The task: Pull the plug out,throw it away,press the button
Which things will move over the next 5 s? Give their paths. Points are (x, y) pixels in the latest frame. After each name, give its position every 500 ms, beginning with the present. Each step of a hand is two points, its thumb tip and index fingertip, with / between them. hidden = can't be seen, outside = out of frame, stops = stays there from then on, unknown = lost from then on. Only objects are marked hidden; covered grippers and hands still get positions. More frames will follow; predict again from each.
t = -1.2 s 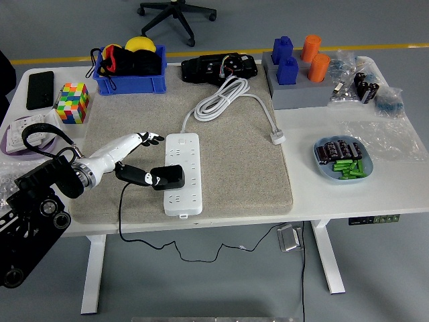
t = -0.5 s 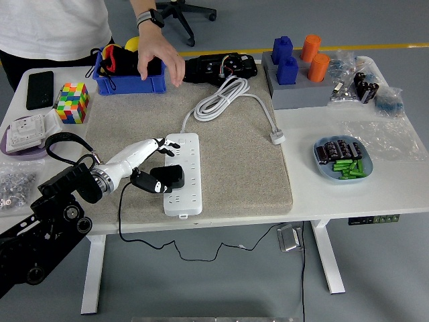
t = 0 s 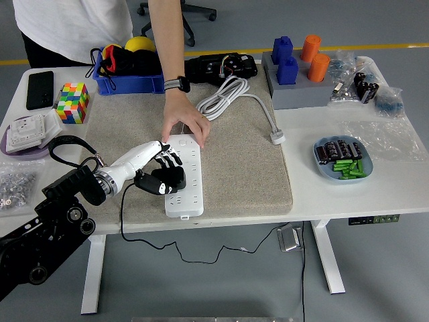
black power adapter plug: (169, 178) (170, 174) (158, 161) (145, 156) (139, 164) (138, 167) stops
white and black robot hand: (176, 191)/(181, 164) (178, 186)/(182, 161) (167, 171)/(168, 147) (155, 165)/(154, 141) (150, 166)/(151, 139) (158, 153)/(159, 122) (167, 143)/(170, 116) (171, 140)/(179, 132) (172, 139)/(183, 139) (176, 140)/(186, 140) (172, 140)/(183, 142)
human hand, with wristwatch on the right: (164, 142)/(202, 147) (165, 141)/(202, 149) (164, 139)/(202, 147) (174, 134)/(201, 145) (178, 132)/(201, 140) stops
human hand on the left: outside outside (4, 24)/(1, 27) (7, 24)/(3, 28) (6, 26)/(2, 30) (14, 31)/(12, 36) (22, 34)/(19, 40) (23, 34)/(20, 40) (23, 35)/(20, 41) (24, 36)/(21, 42) (24, 38)/(21, 44)

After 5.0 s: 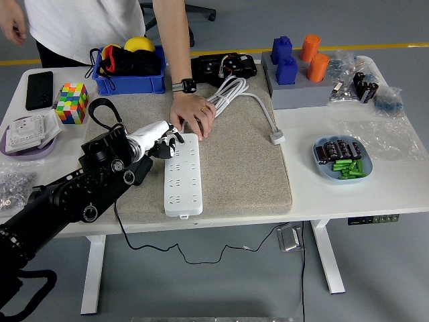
white and black robot hand: (172, 140)/(183, 142) (174, 142)/(185, 144) (175, 130)/(186, 131) (163, 117)/(171, 106) (134, 115)/(134, 90) (116, 119)/(102, 85) (112, 122)/(91, 85) (110, 124)/(90, 87) stops
human hand, with wristwatch on the right: (178, 131)/(200, 140) (180, 131)/(202, 140) (179, 131)/(201, 140) (112, 61)/(132, 68) outside outside outside outside outside outside outside

